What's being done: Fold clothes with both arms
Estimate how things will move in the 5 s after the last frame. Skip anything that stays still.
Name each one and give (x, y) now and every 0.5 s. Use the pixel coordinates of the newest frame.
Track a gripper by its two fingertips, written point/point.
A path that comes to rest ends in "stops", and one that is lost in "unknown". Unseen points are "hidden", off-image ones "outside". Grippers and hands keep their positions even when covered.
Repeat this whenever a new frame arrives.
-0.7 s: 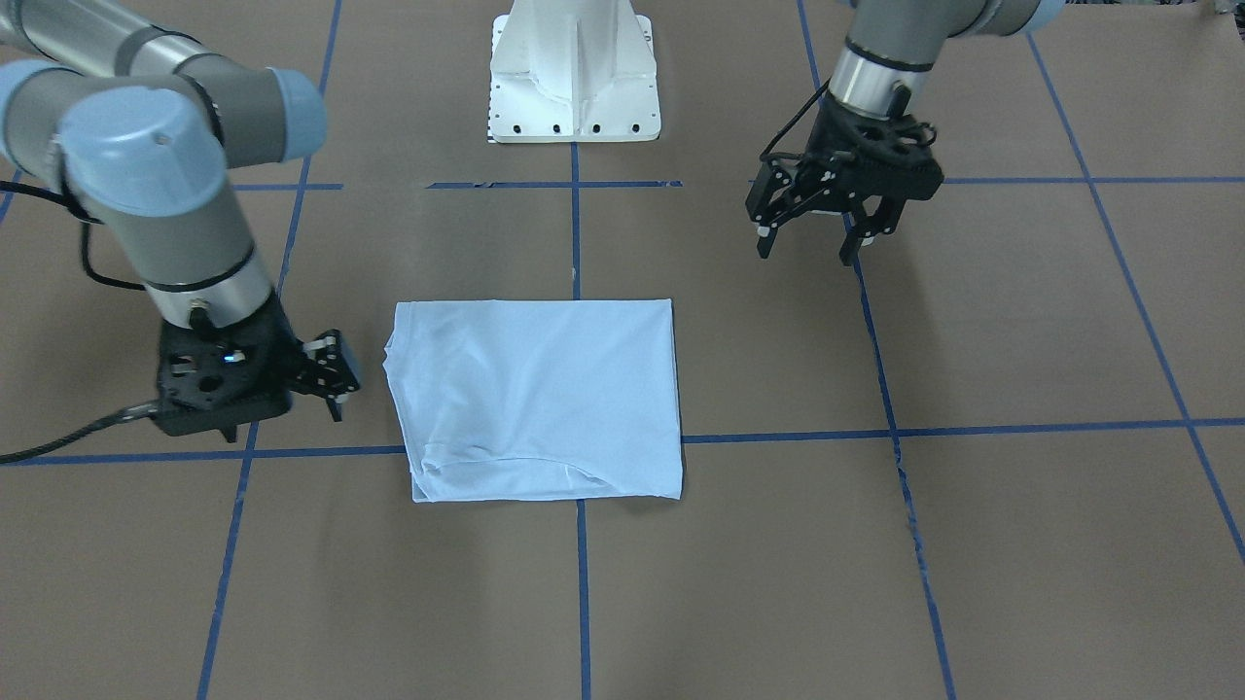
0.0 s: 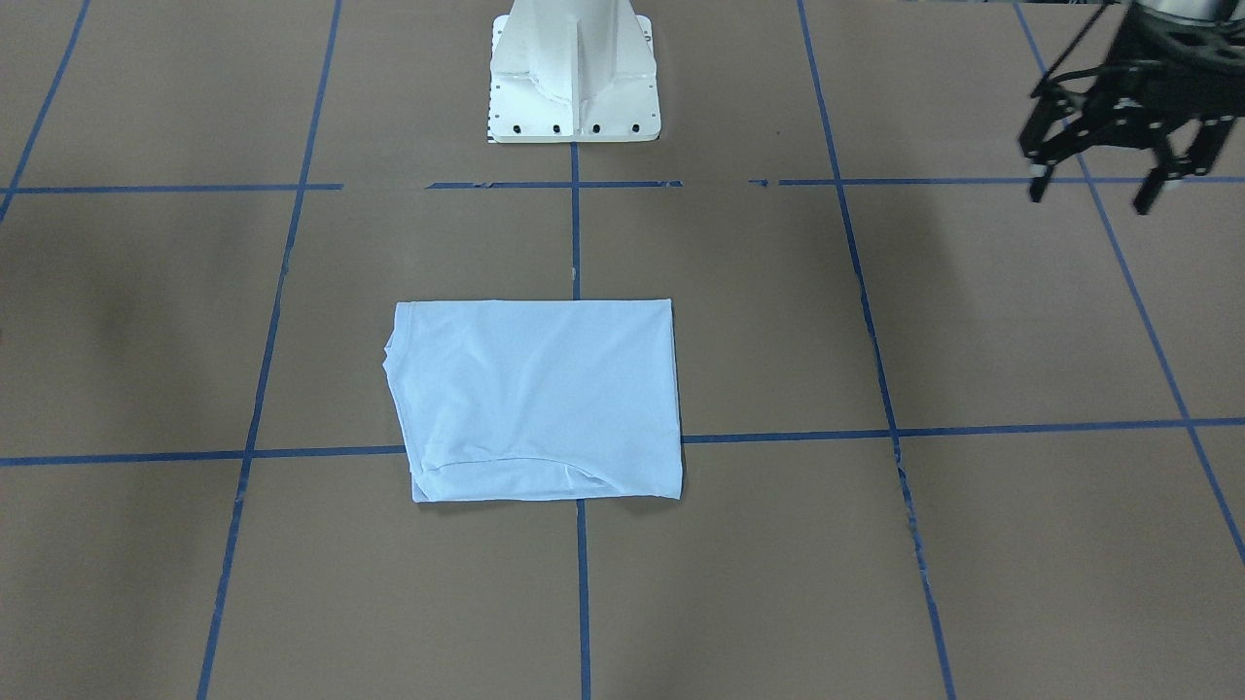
robot's left gripper: (1147, 212)/(1048, 200) outside outside outside outside outside stops

